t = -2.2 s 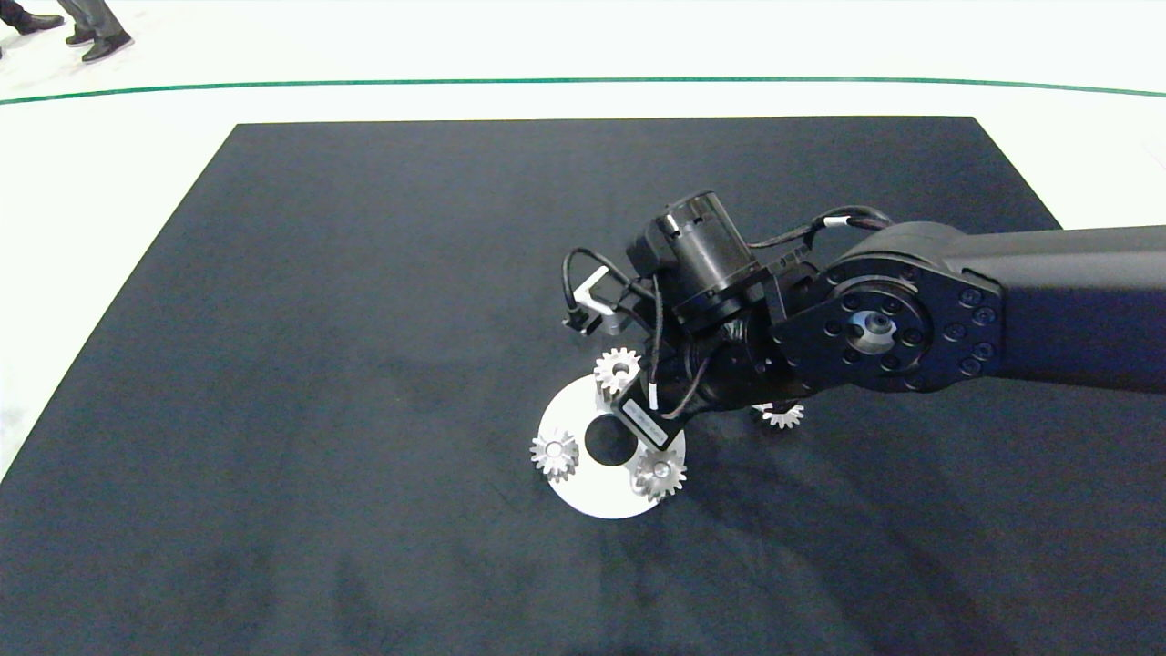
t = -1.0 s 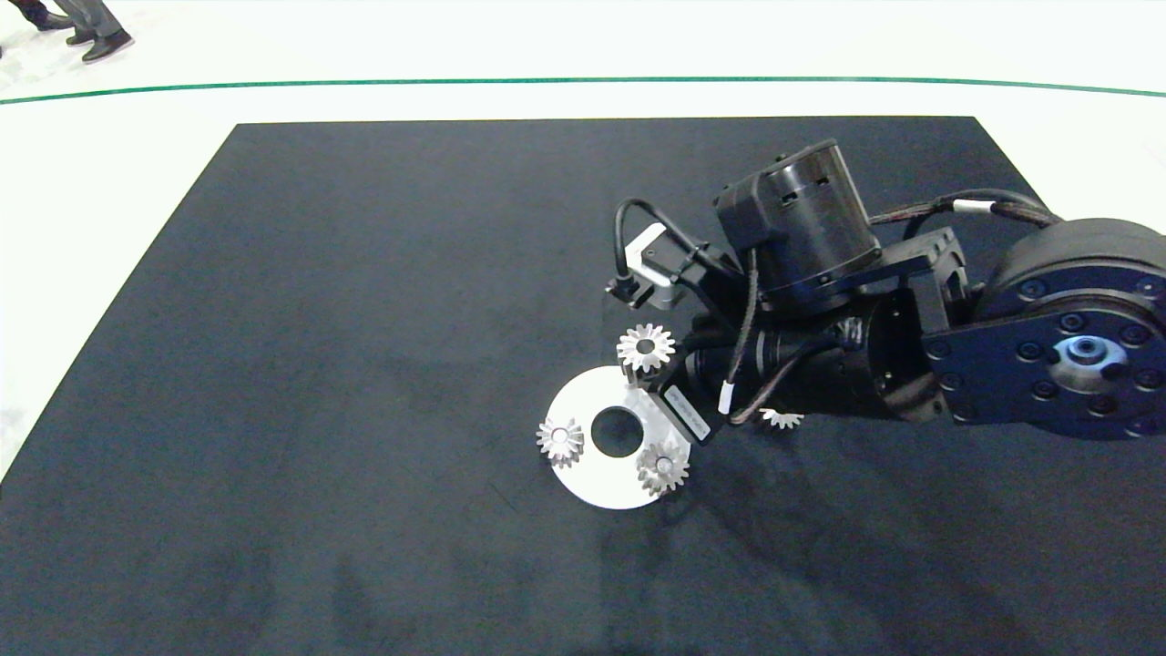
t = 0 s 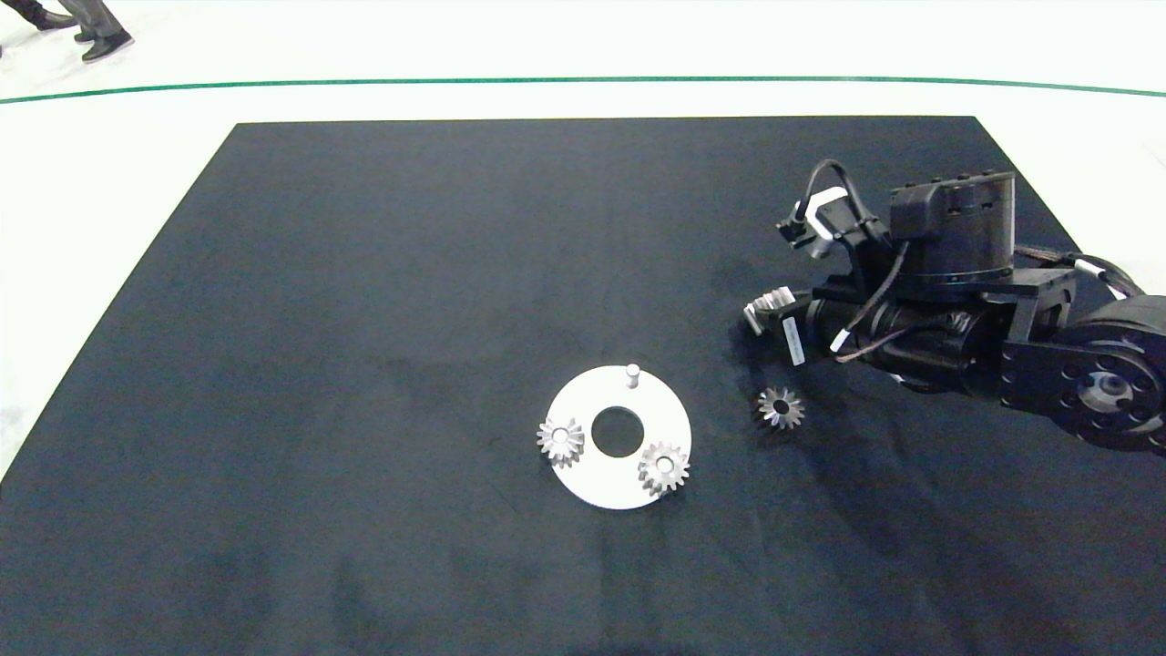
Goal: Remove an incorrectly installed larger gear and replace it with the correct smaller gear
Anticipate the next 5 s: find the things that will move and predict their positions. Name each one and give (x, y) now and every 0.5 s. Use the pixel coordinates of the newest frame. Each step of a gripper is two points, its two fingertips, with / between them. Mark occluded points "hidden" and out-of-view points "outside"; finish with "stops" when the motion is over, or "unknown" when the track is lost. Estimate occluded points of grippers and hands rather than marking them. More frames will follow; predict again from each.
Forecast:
larger silver gear: (771, 312) (782, 328) (811, 382) (813, 390) hidden hidden hidden (813, 390) hidden hidden (813, 390)
robot's right gripper: (778, 299)/(778, 299) (750, 342)/(832, 304) (787, 370)/(875, 328) (781, 383)/(871, 334) (723, 418)/(806, 358) (711, 408)/(792, 356) (728, 373)/(798, 312) (742, 396)/(791, 320) (750, 412)/(786, 333) (765, 431)/(789, 344) (778, 437)/(792, 345)

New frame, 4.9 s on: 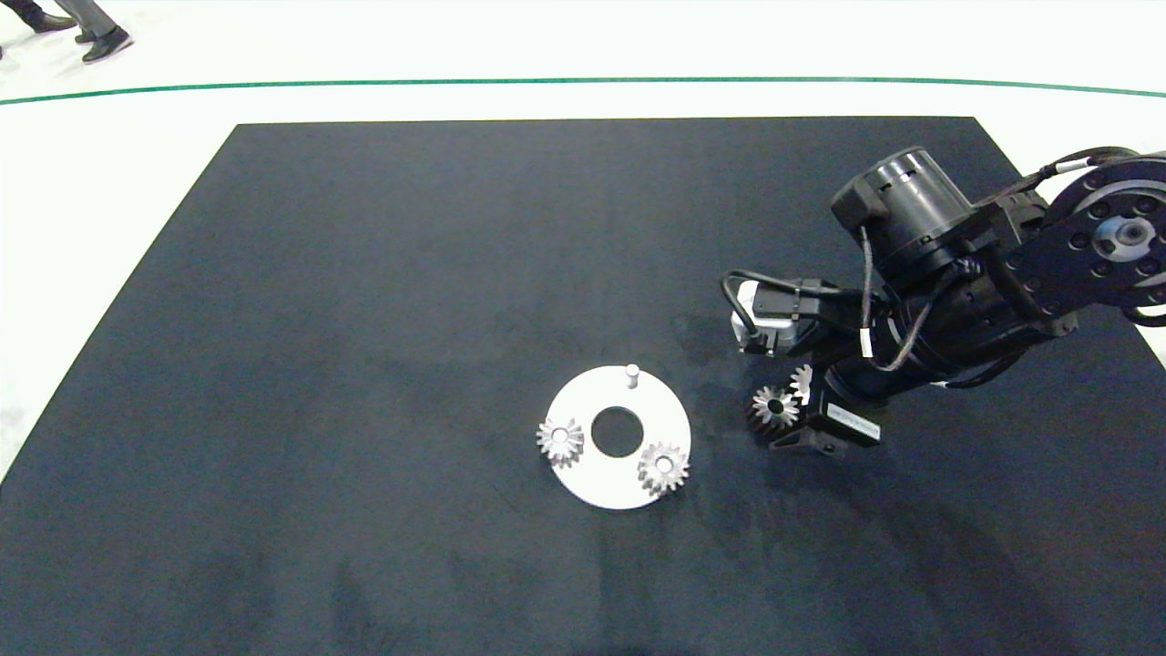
smaller silver gear: (774, 408) (774, 408) (774, 408) (774, 408) (774, 408) (774, 409) (774, 411) (774, 413) (774, 421) (759, 416) (719, 396)
robot's right gripper: (775, 438)/(791, 346) (776, 443)/(787, 350) (771, 447)/(778, 354) (771, 442)/(774, 357) (774, 441)/(773, 370) (779, 438)/(775, 381) (776, 428)/(774, 387) (777, 424)/(775, 397) (776, 429)/(774, 407) (761, 422)/(760, 409) (702, 390)/(702, 390)

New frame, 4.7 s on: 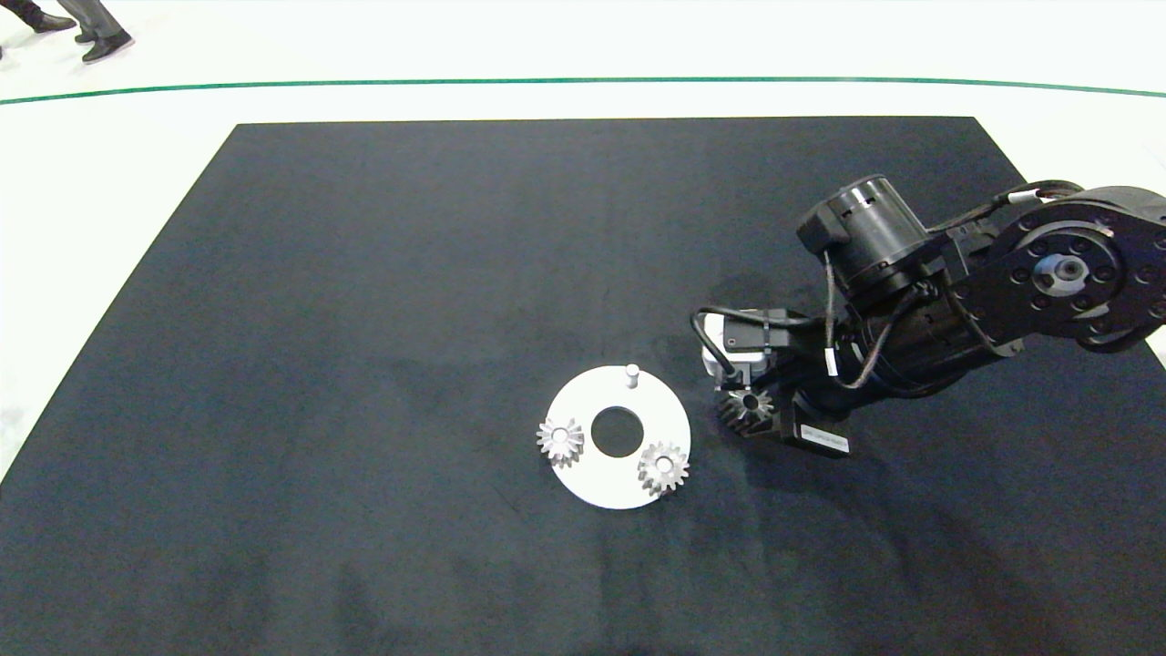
smaller silver gear: (747, 408) (695, 385) (652, 376) (637, 393) (644, 360) (644, 352) (639, 355) (633, 358) stops
robot's right gripper: (742, 406)/(743, 399) (658, 371)/(658, 371) (653, 364)/(653, 364) (636, 399)/(636, 399) (645, 350)/(645, 350) (646, 349)/(646, 349) (641, 353)/(641, 353) (636, 355)/(636, 355) (633, 358)/(633, 358) stops

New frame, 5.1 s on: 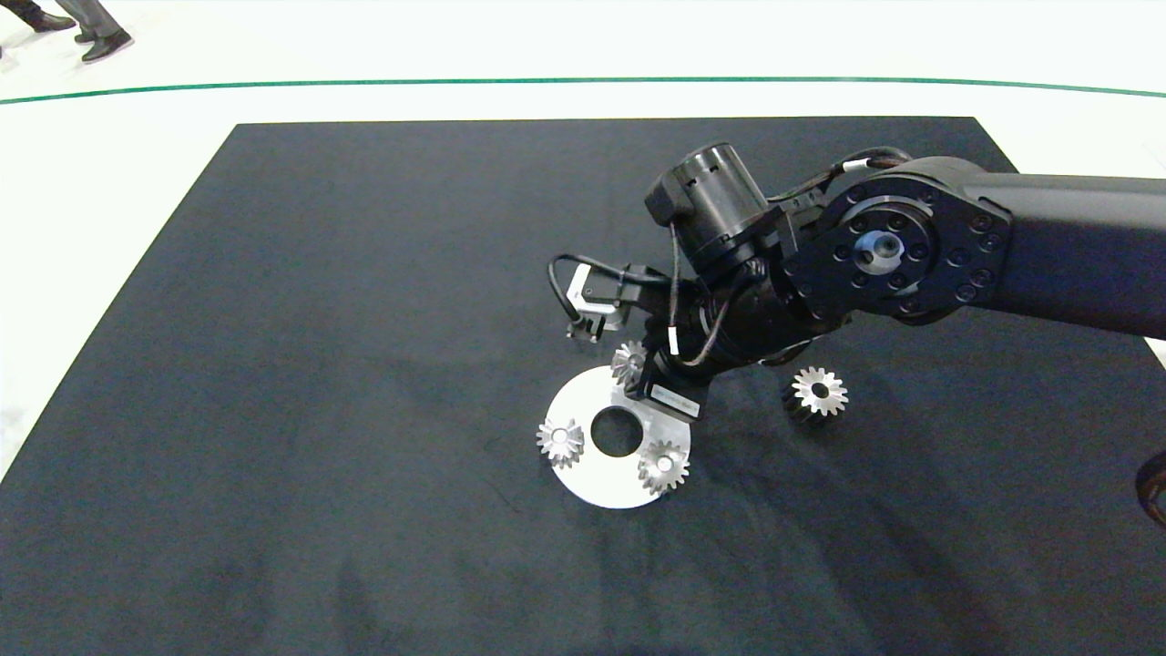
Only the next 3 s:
robot's right gripper: (633, 365)/(633, 365) (620, 410)/(646, 321) (625, 408)/(652, 319) (713, 356)/(756, 262) (1090, 293)/outside outside outside

